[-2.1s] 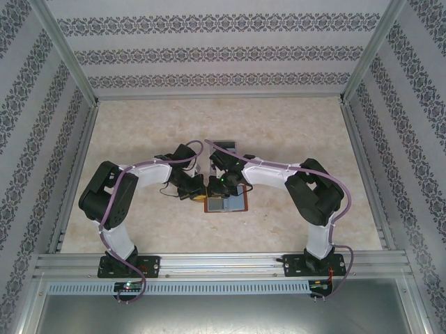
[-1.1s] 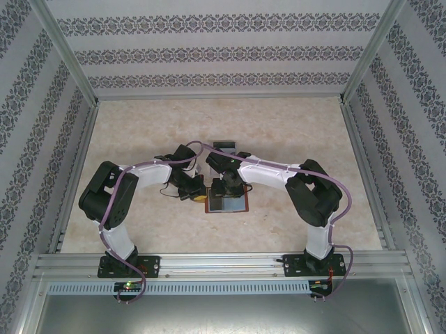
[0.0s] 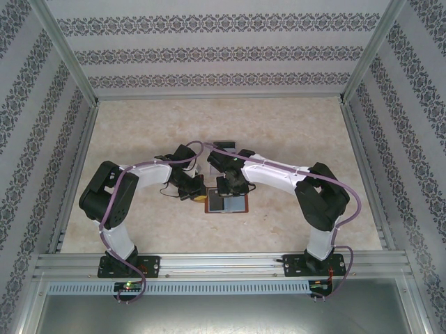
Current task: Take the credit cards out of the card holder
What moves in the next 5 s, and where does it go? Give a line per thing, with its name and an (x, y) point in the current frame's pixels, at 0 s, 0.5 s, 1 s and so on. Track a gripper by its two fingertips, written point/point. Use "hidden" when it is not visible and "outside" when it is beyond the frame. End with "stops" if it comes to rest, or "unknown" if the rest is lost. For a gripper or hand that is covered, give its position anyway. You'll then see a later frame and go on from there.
robot's left gripper: (205, 197)/(206, 197) (205, 197)/(206, 197) (206, 197)/(206, 197) (207, 196)/(207, 196) (212, 197)/(213, 197) stops
robot's right gripper: (228, 195)/(229, 194) (235, 196)/(238, 196) (239, 199)/(247, 197) (241, 196)/(249, 195) (223, 196)/(227, 196) (221, 197)/(224, 197) (221, 197)/(227, 198) (223, 196)/(230, 196) (224, 197)/(230, 198) stops

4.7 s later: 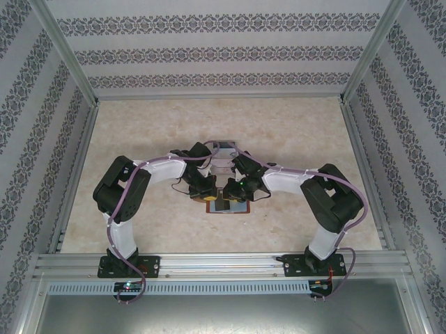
black credit card: (222, 200) (223, 199) (229, 198) (231, 198) (232, 199) (232, 200) (232, 200) (233, 194) (235, 182) (230, 157) (223, 140)
robot's left gripper: (215, 199)/(215, 199) (215, 199)/(215, 199) (215, 199)/(215, 199) (215, 199)/(215, 199) (215, 199)/(215, 199) (215, 199)/(215, 199) (215, 199)/(215, 199) (212, 199)/(212, 199) (210, 195)/(210, 195) (198, 199)/(199, 199) (193, 198)/(194, 198)
robot's right gripper: (224, 198)/(228, 199) (226, 197)/(227, 198) (235, 195)/(236, 195) (237, 195)/(238, 195) (235, 195)/(236, 195) (233, 198)/(236, 198) (234, 198)/(235, 198) (236, 193)/(236, 193) (239, 184)/(239, 184) (234, 157)/(234, 157) (227, 137)/(227, 137)

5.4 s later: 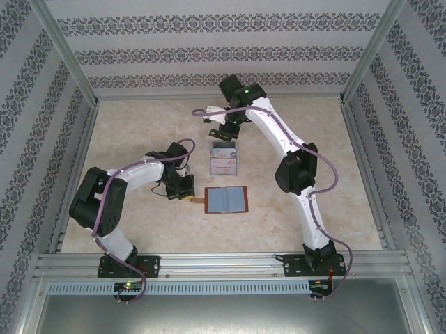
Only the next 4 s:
black credit card: (220, 136) (223, 142) stops
robot's left gripper: (192, 197)/(192, 197) (192, 197)/(192, 197) (192, 197)/(192, 197) (191, 197)/(191, 197) (173, 185)/(185, 183) (156, 176)/(180, 172) (130, 164)/(155, 161) (127, 165)/(151, 163) (130, 157)/(154, 156)
robot's right gripper: (224, 134)/(224, 133) (227, 144)/(227, 144) (229, 144)/(230, 141) (232, 133)/(234, 128) (247, 145)/(259, 129) (259, 157)/(279, 145) (276, 162)/(299, 157) (289, 154)/(313, 154) (289, 149)/(313, 150)

